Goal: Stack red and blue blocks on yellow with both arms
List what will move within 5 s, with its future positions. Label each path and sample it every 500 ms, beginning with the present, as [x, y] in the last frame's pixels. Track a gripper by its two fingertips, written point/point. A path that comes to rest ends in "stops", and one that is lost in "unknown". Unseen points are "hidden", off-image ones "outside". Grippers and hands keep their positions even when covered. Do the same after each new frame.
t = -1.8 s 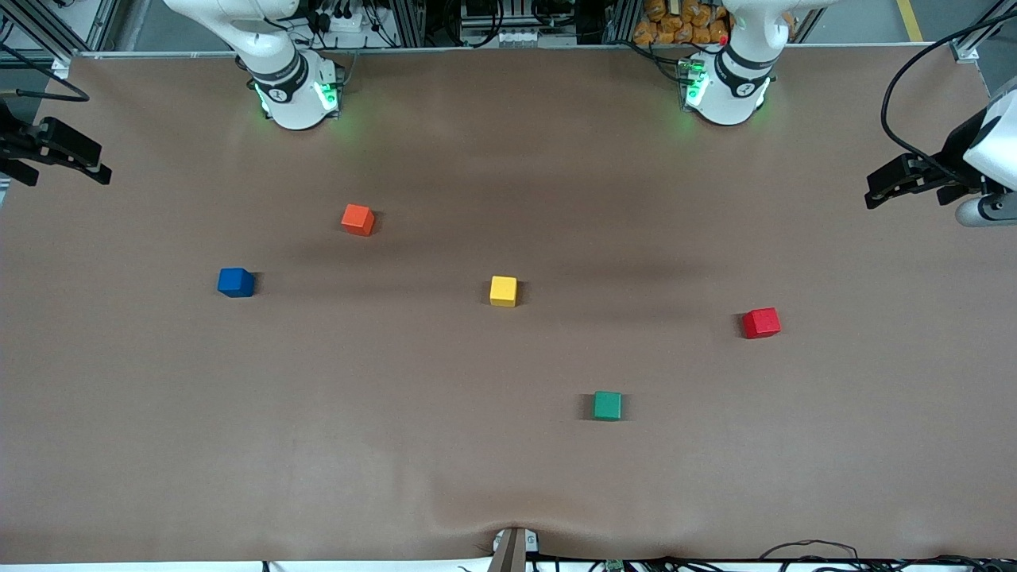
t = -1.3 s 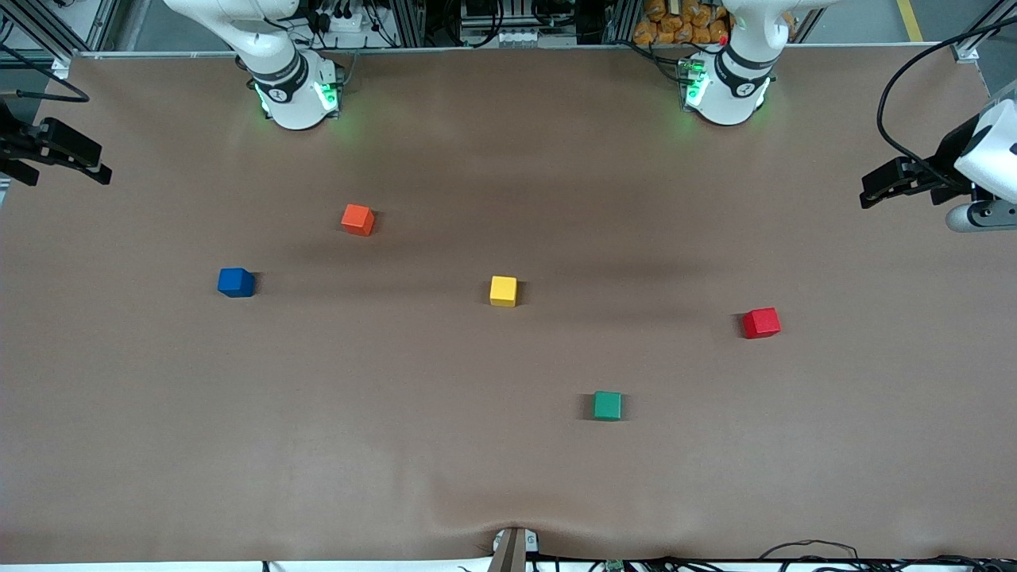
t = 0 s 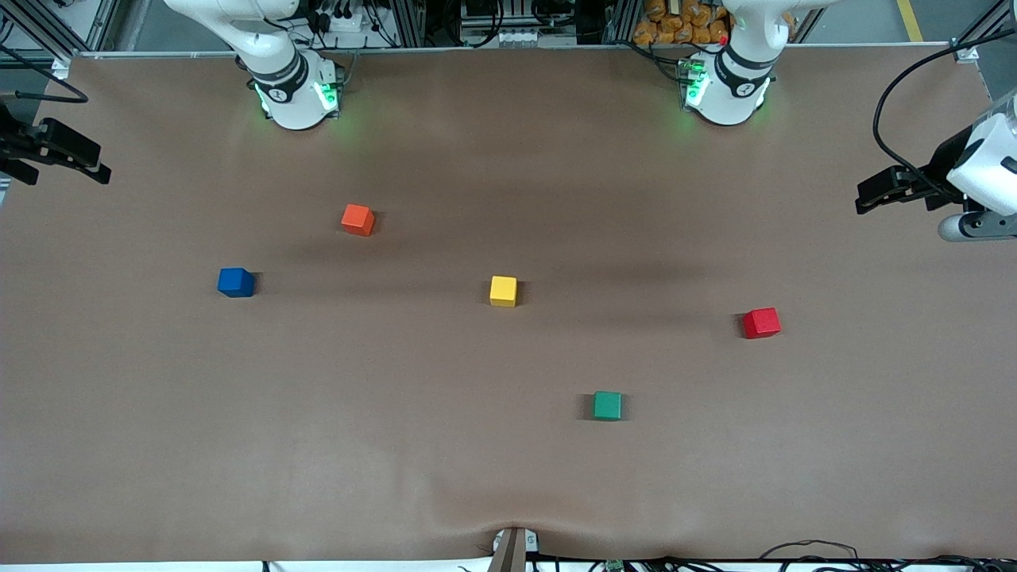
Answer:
robot's left gripper: [863, 211]/[928, 206] [858, 217]/[922, 212] [848, 236]/[909, 232] [840, 250]/[899, 247] [836, 252]/[894, 249] [823, 251]/[880, 248] [810, 260]/[863, 257] [790, 275]/[838, 271] [786, 277]/[832, 272] [775, 284]/[819, 280] [771, 285]/[814, 281]

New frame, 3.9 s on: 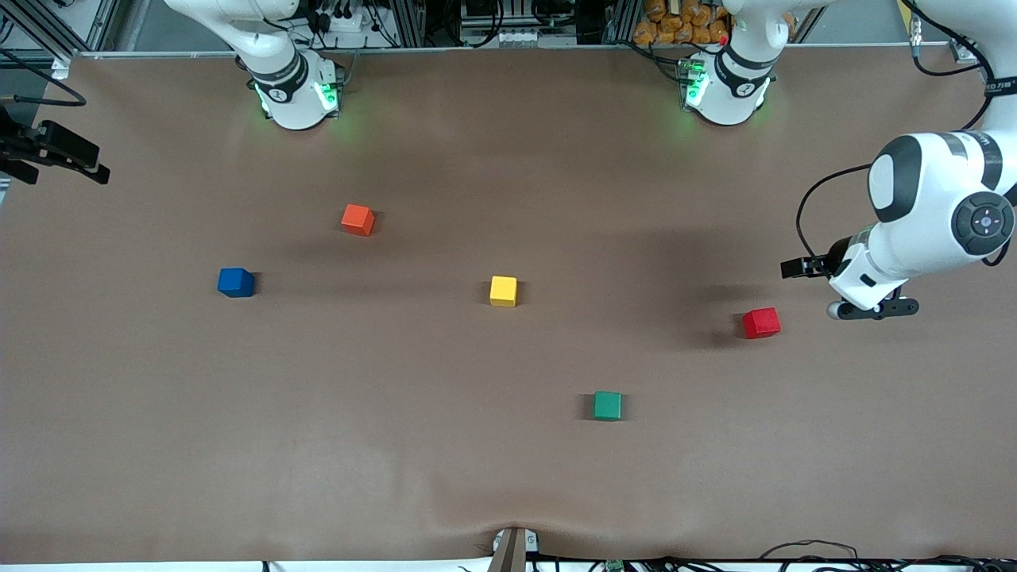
robot's left gripper: [787, 275]/[833, 271] [777, 284]/[821, 280] [771, 285]/[815, 281] [769, 287]/[812, 283] [759, 302]/[800, 295] [751, 312]/[790, 305] [751, 314]/[790, 307] [750, 316]/[790, 309] [749, 318]/[787, 310] [751, 319]/[785, 312] [750, 322]/[774, 319]
robot's right gripper: [40, 178]/[106, 178] [38, 178]/[103, 178] [37, 178]/[103, 178] [39, 181]/[104, 181] [43, 189]/[108, 189] [51, 202]/[113, 203] [67, 225]/[124, 227] [65, 236]/[123, 239] [112, 264]/[164, 265] [173, 293]/[217, 295] [187, 292]/[228, 295]

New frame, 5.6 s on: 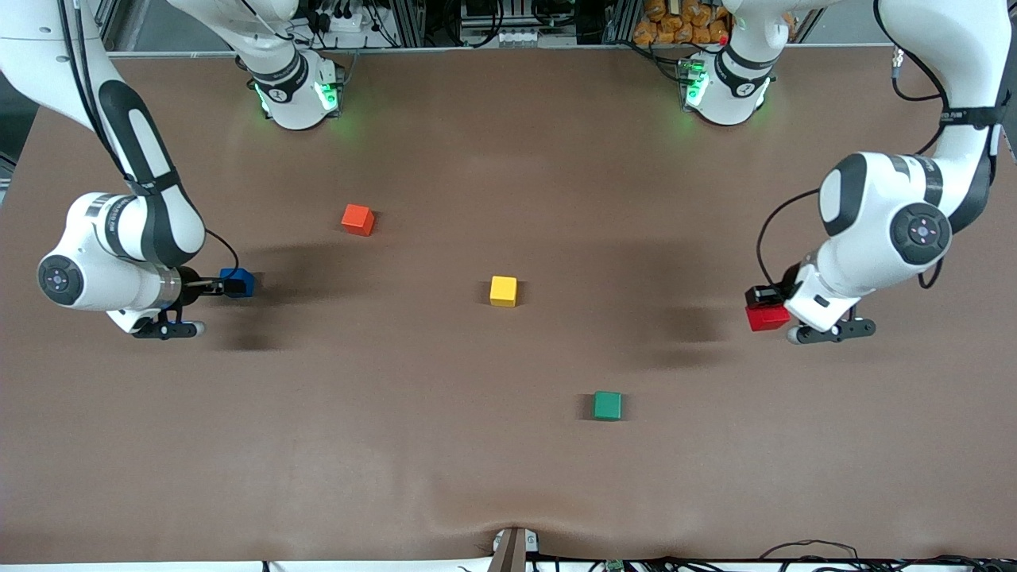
red block: [768, 315] [739, 299] [701, 293] [657, 282] [620, 278] [564, 277] [535, 279] [511, 279] [503, 282] stops
blue block: [237, 281] [237, 281] [237, 281] [237, 283] [236, 283] [235, 285] [232, 287] [229, 288] [215, 285] [196, 273] [176, 250]
robot's left gripper: [754, 307]/[781, 303] [726, 291]/[753, 288] [688, 284]/[715, 280] [642, 271]/[669, 266] [611, 268]/[637, 263] [546, 262]/[571, 258] [521, 271]/[547, 270] [503, 273]/[529, 273] [493, 277]/[518, 277] stops
robot's right gripper: [202, 289]/[241, 287] [203, 282]/[241, 282] [216, 281]/[248, 281] [223, 282]/[245, 281] [223, 282]/[245, 282] [222, 283]/[244, 283] [218, 285]/[241, 285] [217, 286]/[239, 285] [205, 285]/[228, 285] [179, 282]/[204, 281] [149, 258]/[176, 257]

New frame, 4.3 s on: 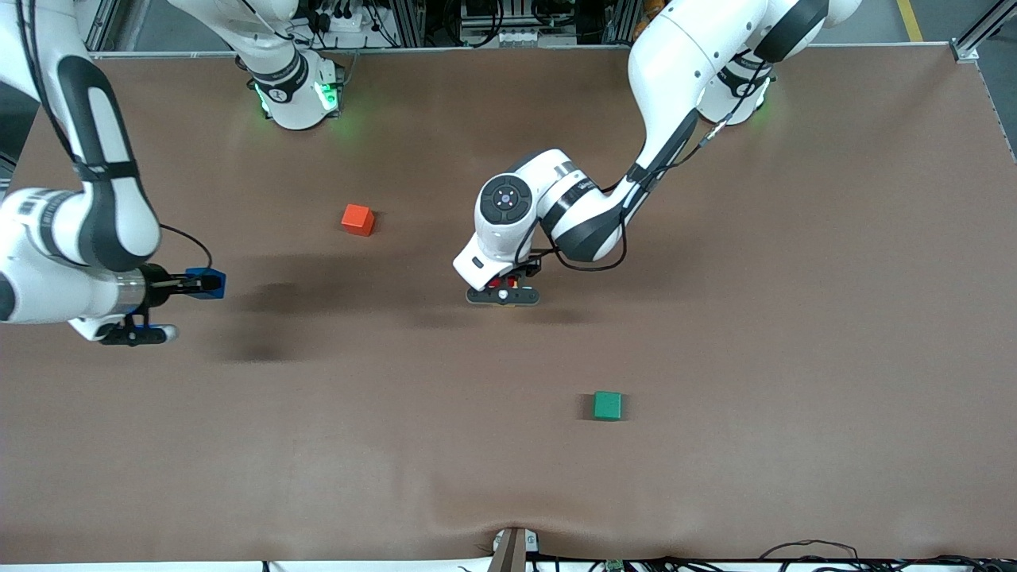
blue block: [205, 283] [184, 260] [164, 236] [160, 225] [193, 222] [260, 227] [334, 244] [404, 263] [464, 276] [500, 275] [499, 276]
robot's left gripper: [490, 276]/[515, 277] [490, 276]/[515, 277] [491, 276]/[516, 277] [481, 276]/[523, 277] [497, 286]/[546, 283] [620, 290]/[678, 283] [769, 268]/[837, 262] [879, 248]/[952, 241] [900, 211]/[968, 202] [908, 184]/[976, 172] [903, 186]/[967, 173]
robot's right gripper: [195, 283]/[219, 282] [161, 271]/[187, 269] [149, 238]/[179, 238] [146, 221]/[177, 221] [170, 221]/[200, 220] [262, 217]/[294, 219] [317, 242]/[348, 246] [402, 269]/[431, 276] [452, 265]/[479, 272] [491, 268]/[517, 273] [484, 275]/[509, 281]

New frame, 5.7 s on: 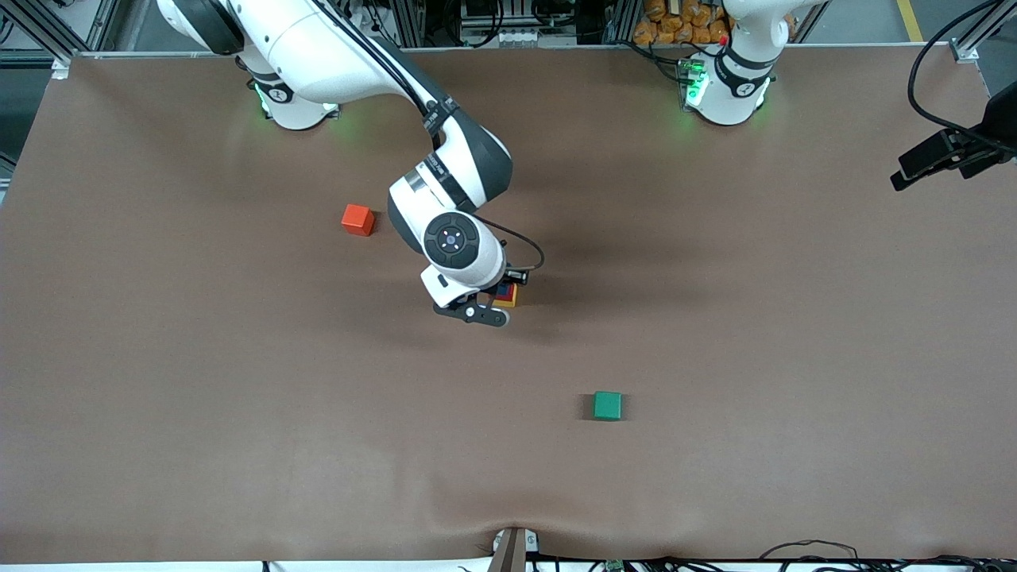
robot's left gripper: [899, 187]/[963, 175] [895, 193]/[958, 182] [892, 193]/[956, 182] [863, 192]/[928, 185] [855, 190]/[920, 184] stops
robot's right gripper: [485, 274]/[510, 279] [486, 274]/[511, 279] [486, 274]/[512, 279] [477, 271]/[521, 279] [479, 268]/[523, 278] [432, 262]/[478, 277] [333, 257]/[381, 278] [208, 257]/[254, 279] [74, 221]/[130, 244] [68, 183]/[129, 198] [82, 178]/[143, 188]

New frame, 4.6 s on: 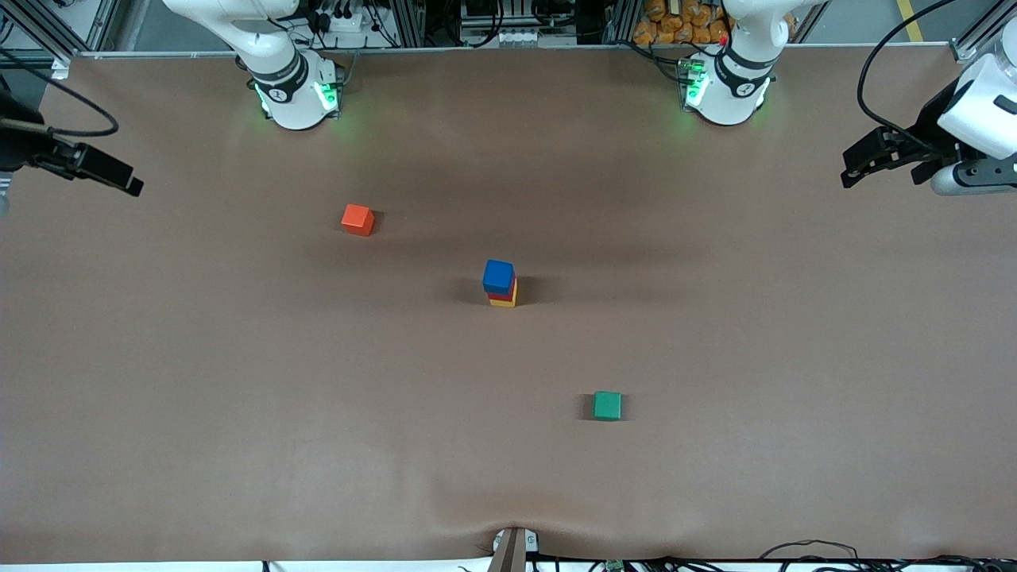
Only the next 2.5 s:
robot's left gripper: [848, 185]/[914, 181] [849, 186]/[915, 181] [849, 188]/[914, 184] [835, 195]/[898, 192] [823, 199]/[886, 196] [824, 198]/[887, 195]

